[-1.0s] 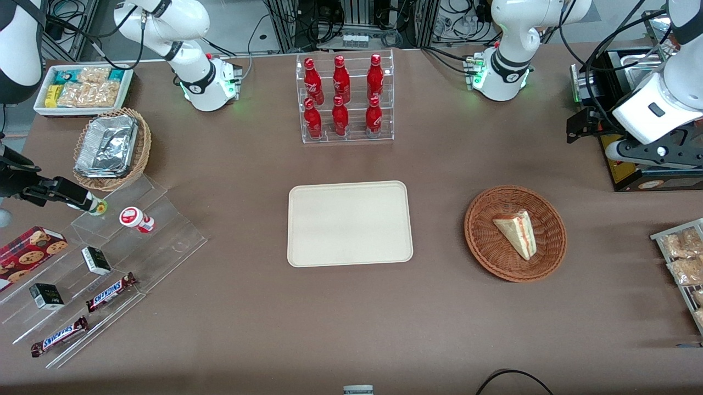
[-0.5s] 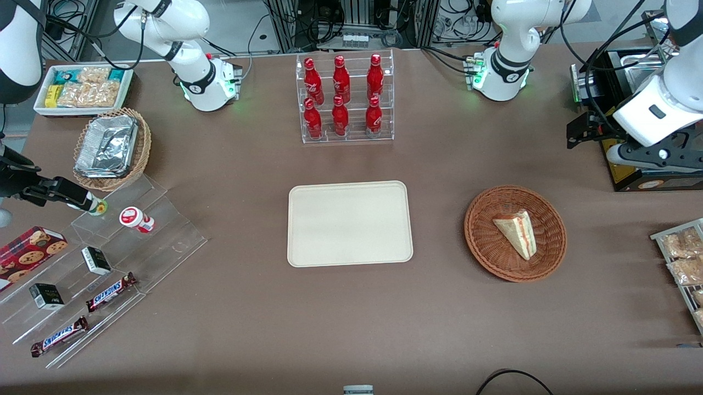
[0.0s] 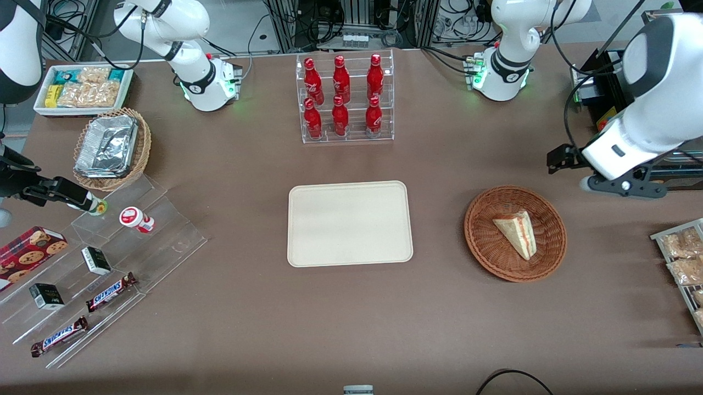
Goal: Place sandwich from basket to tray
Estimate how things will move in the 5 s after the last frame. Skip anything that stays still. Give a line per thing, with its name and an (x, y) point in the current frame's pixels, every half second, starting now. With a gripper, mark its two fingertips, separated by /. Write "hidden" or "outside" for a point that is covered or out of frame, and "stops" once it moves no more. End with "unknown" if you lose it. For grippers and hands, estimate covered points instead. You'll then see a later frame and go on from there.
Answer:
triangular sandwich: (517, 234) (517, 234) (517, 234) (517, 234) (517, 234) (517, 234) (517, 234) (523, 238) (500, 233) (448, 226) (401, 222)
gripper: (551, 171)/(592, 176) (534, 190)/(571, 195) (522, 201)/(557, 205) (519, 210)/(550, 205) (514, 223)/(540, 209) (509, 227)/(532, 211) (509, 227)/(526, 216) (518, 228)/(525, 224) (504, 221)/(508, 219) (443, 207)/(448, 207) (392, 206)/(397, 205)

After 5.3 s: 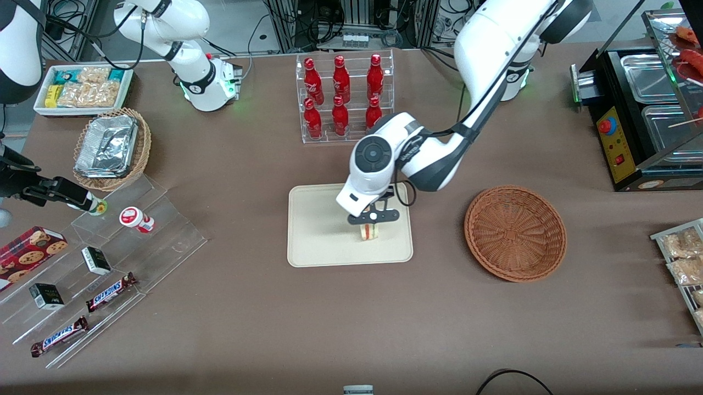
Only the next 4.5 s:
triangular sandwich: (368, 219) (354, 220) stops
gripper: (366, 202)/(370, 202) (349, 204)/(353, 203) (346, 205)/(351, 204) (349, 209)/(354, 209) (340, 212)/(360, 208) (333, 211)/(363, 205) (347, 214)/(380, 208) (399, 211)/(436, 209) (449, 207)/(487, 206) (494, 191)/(533, 192)

